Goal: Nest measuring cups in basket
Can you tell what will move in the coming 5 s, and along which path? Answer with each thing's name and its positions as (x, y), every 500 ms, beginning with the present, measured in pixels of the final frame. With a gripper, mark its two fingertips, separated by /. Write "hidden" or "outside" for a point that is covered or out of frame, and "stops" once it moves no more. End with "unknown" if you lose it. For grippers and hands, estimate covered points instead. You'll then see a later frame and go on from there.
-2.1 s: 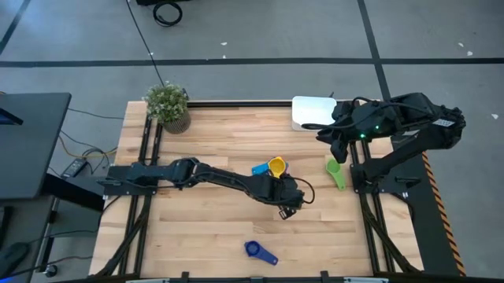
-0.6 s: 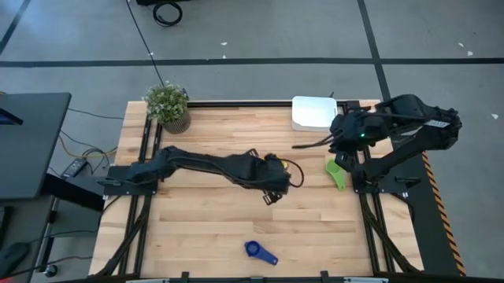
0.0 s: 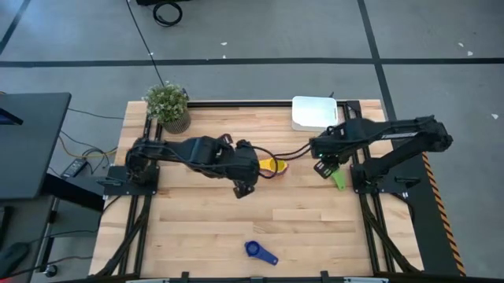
green measuring cup: (335, 173) (335, 173) (335, 173) (335, 173) (331, 167) (316, 167) (301, 161) (292, 154) (283, 156) (275, 163) (270, 164)
robot's left gripper: (244, 165)/(244, 165) (242, 165)/(242, 165) (242, 163)/(242, 163) (242, 161)/(242, 161) (242, 161)/(242, 161) (242, 162)/(242, 162) (241, 166)/(241, 166) (218, 163)/(218, 164) (185, 157)/(185, 157) (160, 147)/(160, 147) (155, 144)/(155, 145)
robot's right gripper: (329, 165)/(334, 160) (331, 175)/(337, 170) (329, 175)/(333, 170) (328, 172)/(331, 170) (324, 165)/(325, 165) (307, 162)/(308, 162) (290, 151)/(291, 151) (281, 143)/(282, 142) (278, 145)/(279, 145) (270, 156)/(271, 157) (267, 157)/(268, 157)

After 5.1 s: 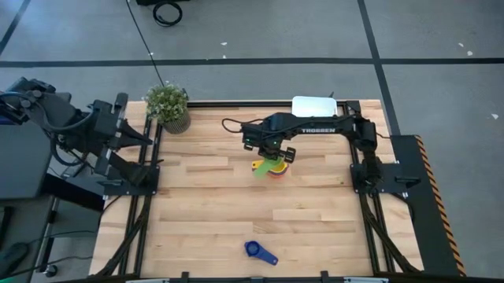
robot's left gripper: (154, 144)/(154, 144) (146, 138)/(146, 139) (146, 139)/(146, 139) (146, 139)/(146, 139) (146, 139)/(146, 139) (146, 139)/(146, 139) (148, 136)/(148, 136) (181, 140)/(181, 140) (234, 175)/(234, 175) (275, 187)/(275, 187) (284, 189)/(285, 189)
robot's right gripper: (266, 157)/(267, 157) (270, 158)/(271, 158) (272, 163)/(273, 163) (270, 164)/(273, 165) (271, 162)/(272, 162) (267, 164)/(272, 165) (253, 143)/(258, 144) (251, 134)/(251, 134) (277, 131)/(277, 130) (288, 126)/(288, 126) (293, 130)/(293, 129)

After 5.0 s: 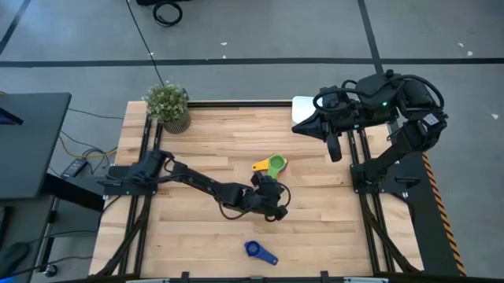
robot's left gripper: (284, 189)/(285, 189) (276, 185)/(276, 185) (272, 178)/(272, 178) (271, 179)/(271, 179) (259, 184)/(259, 184) (234, 193)/(234, 194) (209, 223)/(209, 223) (191, 244)/(191, 244) (188, 248)/(188, 248) stops
robot's right gripper: (293, 130)/(293, 129) (293, 128)/(293, 128) (293, 128)/(293, 128) (293, 131)/(293, 131) (299, 153)/(299, 152) (292, 171)/(291, 165) (276, 213)/(275, 205) (257, 243)/(256, 235) (252, 244)/(252, 237) (248, 248)/(248, 241) (253, 246)/(253, 239)

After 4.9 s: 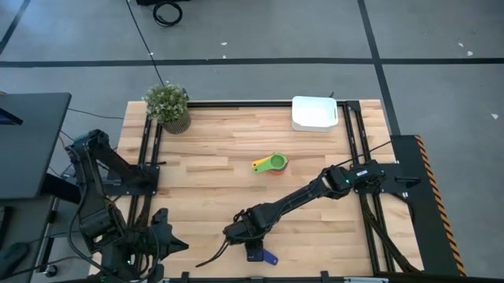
dark blue measuring cup: (260, 252) (259, 253) (258, 252) (255, 243) (250, 230) (245, 205) (248, 176) (248, 155) (255, 159) (262, 166) (265, 166)
robot's left gripper: (188, 248)/(188, 248) (188, 248)/(188, 248) (186, 249)/(186, 250) (185, 249)/(185, 249) (183, 233)/(183, 233) (171, 215)/(171, 215) (167, 213)/(167, 213) (167, 211)/(167, 211) (170, 196)/(170, 196) (167, 192)/(167, 192) (170, 185)/(170, 186)
robot's right gripper: (253, 246)/(253, 239) (251, 247)/(251, 242) (249, 240)/(249, 239) (244, 228)/(244, 227) (244, 216)/(244, 215) (246, 185)/(247, 185) (261, 168)/(262, 168) (263, 144)/(263, 144) (267, 156)/(267, 156) (279, 160)/(280, 160) (278, 163)/(279, 163)

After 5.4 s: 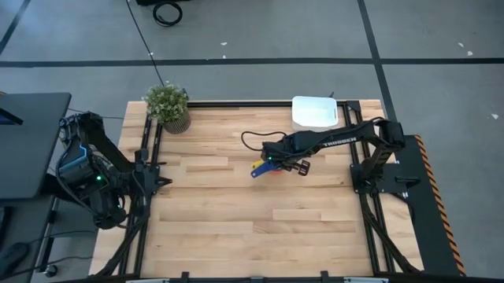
robot's left gripper: (172, 182)/(172, 182) (172, 182)/(172, 182) (172, 182)/(172, 182) (172, 182)/(172, 182) (171, 183)/(171, 183) (171, 183)/(171, 183) (175, 177)/(175, 177) (187, 162)/(187, 162) (205, 151)/(205, 151) (242, 141)/(242, 141) (256, 143)/(256, 143)
robot's right gripper: (279, 165)/(280, 165) (281, 164)/(284, 165) (281, 166)/(284, 167) (280, 167)/(283, 168) (277, 168)/(282, 169) (280, 170)/(286, 171) (281, 174)/(286, 175) (284, 176)/(285, 175) (284, 186)/(284, 186) stops

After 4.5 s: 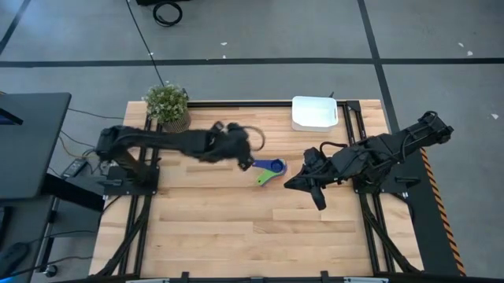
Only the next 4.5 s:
robot's left gripper: (242, 141)/(242, 141) (256, 143)/(256, 143) (259, 156)/(259, 156) (261, 166)/(261, 166) (262, 176)/(262, 176) (258, 172)/(258, 172) (248, 177)/(248, 177) (236, 184)/(236, 184) (231, 184)/(231, 184) (231, 183)/(232, 184)
robot's right gripper: (285, 185)/(285, 185) (282, 185)/(282, 185) (281, 184)/(281, 184) (281, 185)/(281, 184) (282, 188)/(282, 187) (289, 200)/(289, 200) (290, 201)/(290, 200) (286, 212)/(285, 206) (282, 212)/(281, 208) (284, 215)/(283, 212)

